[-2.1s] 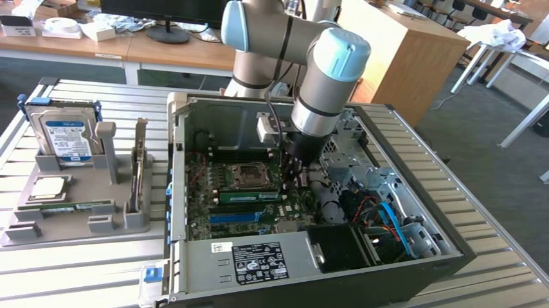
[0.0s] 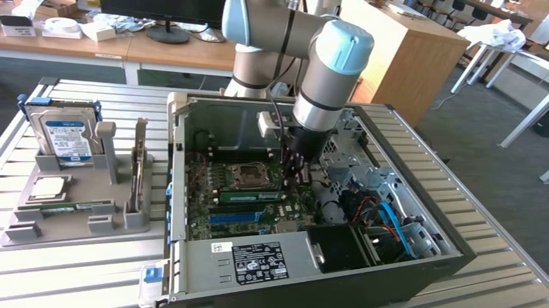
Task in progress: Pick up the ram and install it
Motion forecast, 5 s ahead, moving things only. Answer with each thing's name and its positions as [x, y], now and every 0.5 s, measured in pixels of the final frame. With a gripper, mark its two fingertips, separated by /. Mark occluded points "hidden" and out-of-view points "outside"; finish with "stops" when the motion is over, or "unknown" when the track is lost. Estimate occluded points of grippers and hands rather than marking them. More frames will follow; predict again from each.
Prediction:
gripper: [283, 189]/[283, 189] [285, 183]/[285, 183] [286, 180]/[286, 180] [286, 180]/[286, 180] [284, 180]/[284, 180] [279, 180]/[279, 180] [274, 179]/[274, 180] [269, 179]/[269, 179] [262, 179]/[262, 180] [256, 180]/[256, 180] [250, 180]/[250, 180]

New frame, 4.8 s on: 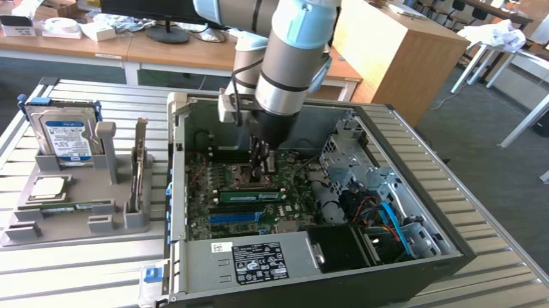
gripper: [252, 180]/[252, 180] [248, 180]/[248, 180] [246, 180]/[246, 180] [243, 180]/[243, 180] [243, 180]/[243, 180] [243, 181]/[243, 182] [243, 182]/[243, 182] [243, 182]/[243, 182] stops

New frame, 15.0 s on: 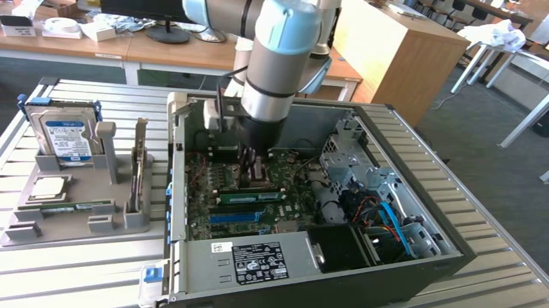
gripper: [243, 184]/[243, 184] [245, 176]/[245, 176] [246, 170]/[246, 170] [247, 165]/[247, 166] [248, 160]/[248, 160] [249, 155]/[249, 155] [250, 151]/[250, 151] [250, 151]/[250, 151] [253, 151]/[253, 151] [260, 151]/[260, 151] [266, 151]/[266, 151]

